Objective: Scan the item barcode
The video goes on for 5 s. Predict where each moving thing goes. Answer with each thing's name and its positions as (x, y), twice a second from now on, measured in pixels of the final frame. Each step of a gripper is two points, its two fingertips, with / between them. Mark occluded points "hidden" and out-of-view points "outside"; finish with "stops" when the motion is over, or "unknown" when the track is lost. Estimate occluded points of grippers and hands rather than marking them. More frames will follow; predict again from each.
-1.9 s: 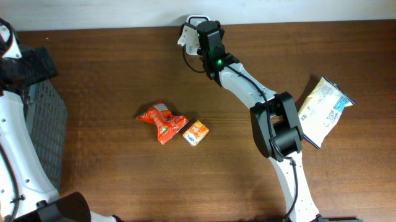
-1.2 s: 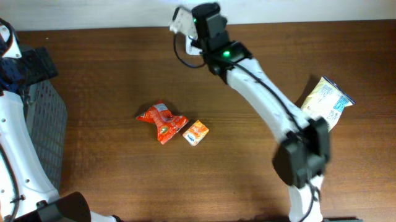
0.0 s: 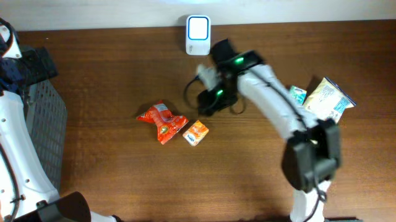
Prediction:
orange tissue pack: (196, 133) (198, 132) (218, 123) (222, 122) (210, 112) (203, 77) hidden hidden hidden (298, 87) (301, 97)
robot's right gripper: (202, 112)/(214, 106) (174, 151)/(185, 143) (208, 108)/(222, 106) (224, 115)/(233, 116) (218, 121)/(218, 121) (206, 70)/(206, 70) (202, 20)/(203, 20) (200, 25)/(200, 25) (205, 32)/(205, 32) (300, 83)/(301, 83) (260, 77)/(282, 82)

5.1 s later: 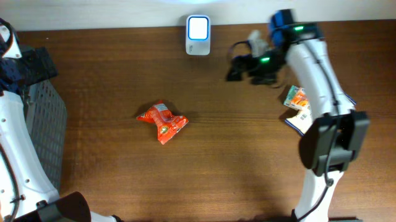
red snack bag: (163, 121) (163, 121) (159, 125) (184, 117) (207, 99) (228, 74) (220, 52) (209, 27) (203, 21) (200, 28) (238, 52)
robot's right gripper: (228, 79)/(251, 82) (163, 127)/(187, 130) (173, 122)/(174, 122) (197, 106)/(218, 112) (196, 115)/(201, 117) (235, 74)/(235, 74) (231, 59)/(231, 59) (211, 12)/(211, 12) (204, 18)/(204, 18) (196, 21)/(196, 20) (232, 19)/(232, 19)

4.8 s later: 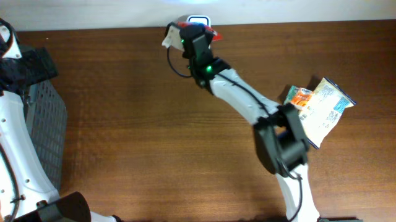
green tissue pack: (295, 97) (295, 97) (279, 77) (275, 72) stops
orange tissue pack: (302, 99) (302, 99) (284, 83) (279, 80) stops
red snack bag: (199, 32) (298, 82) (303, 99) (299, 101) stops
robot's left gripper: (6, 77)/(46, 63) (6, 77)/(46, 63) (6, 77)/(46, 63) (6, 77)/(46, 63) (6, 77)/(46, 63) (6, 77)/(46, 63) (6, 77)/(46, 63) (6, 77)/(46, 63) (24, 92)/(62, 78) (32, 62)/(69, 52) (83, 123)/(118, 122)
robot's right gripper: (196, 28)/(197, 28) (309, 70)/(309, 70) (313, 87)/(331, 103) (275, 87)/(304, 87) (280, 77)/(316, 75) (287, 111)/(327, 105) (271, 136)/(303, 130) stops

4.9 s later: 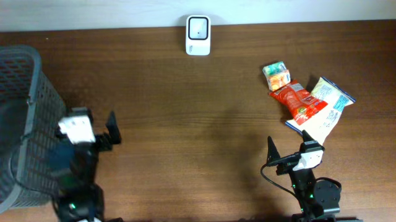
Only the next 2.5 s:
robot's left gripper: (72, 113)/(108, 110) (92, 145)/(126, 143) stops

